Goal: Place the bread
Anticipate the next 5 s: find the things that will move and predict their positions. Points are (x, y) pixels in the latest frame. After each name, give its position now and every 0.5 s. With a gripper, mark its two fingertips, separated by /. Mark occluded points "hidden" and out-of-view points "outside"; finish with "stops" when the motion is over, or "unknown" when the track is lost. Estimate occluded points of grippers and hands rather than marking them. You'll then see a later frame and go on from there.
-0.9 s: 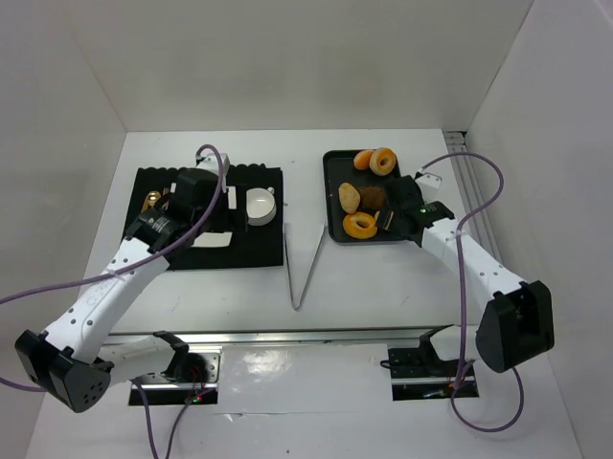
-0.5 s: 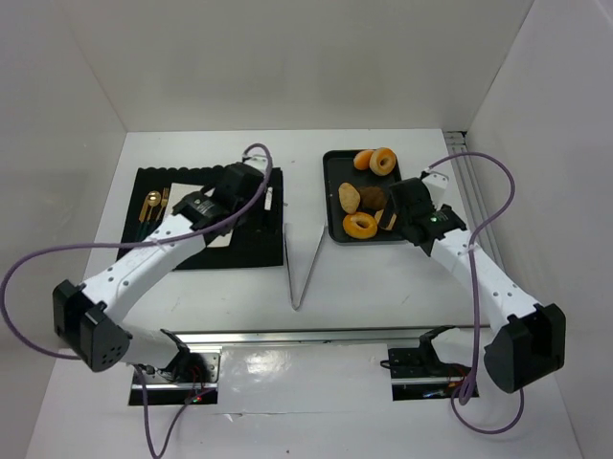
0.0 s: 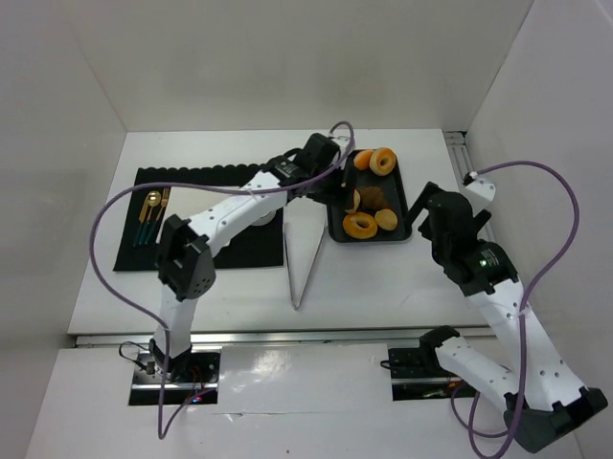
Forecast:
metal tongs: (303, 262) (303, 262) (303, 262) (303, 262) (303, 262) (303, 262) (303, 257) (309, 236) (319, 228) (334, 232) (335, 234)
robot's left gripper: (331, 200)/(353, 206) (363, 188)/(384, 194) (345, 210)/(367, 213) (343, 222)/(364, 220) (306, 228)/(335, 227) (280, 274)/(309, 274) (289, 266)/(313, 266) (293, 247)/(299, 247) (309, 234)/(326, 237) (322, 237)/(339, 239) (326, 244)/(344, 244)
robot's right gripper: (416, 208)/(450, 225) (427, 210)/(461, 230) (428, 208)/(463, 227) (425, 211)/(460, 229) (419, 212)/(454, 228) (411, 214)/(446, 229) stops

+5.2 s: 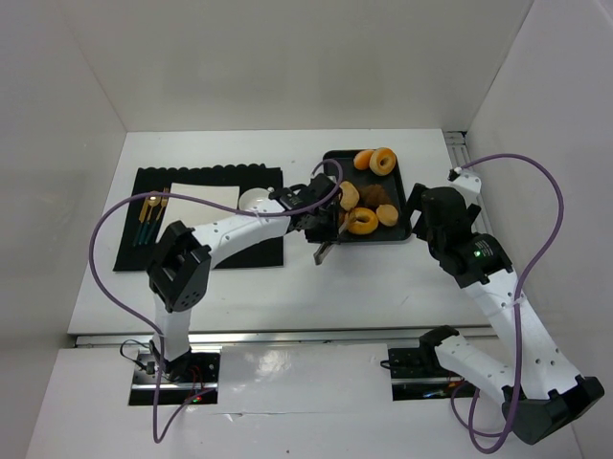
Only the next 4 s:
metal tongs: (335, 235) (334, 226) (324, 214) (268, 181) (196, 208) (217, 212) (268, 204) (298, 250) (298, 262)
orange ring-shaped bagel: (361, 221) (365, 220) (360, 204) (297, 163) (208, 194) (206, 204) hidden (206, 204) (206, 204)
oblong tan bread: (349, 196) (350, 205) (349, 221) (348, 214) stops
robot's left gripper: (329, 243)/(339, 242) (328, 231)/(338, 230) (330, 223)/(339, 223) (244, 180)/(252, 177) (190, 222)/(198, 217) (183, 219)/(200, 208) (267, 213)/(284, 213) (290, 264)/(308, 264) (297, 242)/(328, 244)
robot's right gripper: (407, 212)/(443, 225) (407, 213)/(442, 225) (404, 213)/(439, 225) (403, 210)/(439, 222) (399, 207)/(434, 219) (398, 208)/(433, 219) (396, 208)/(431, 219) (401, 207)/(436, 219) (402, 210)/(438, 222)

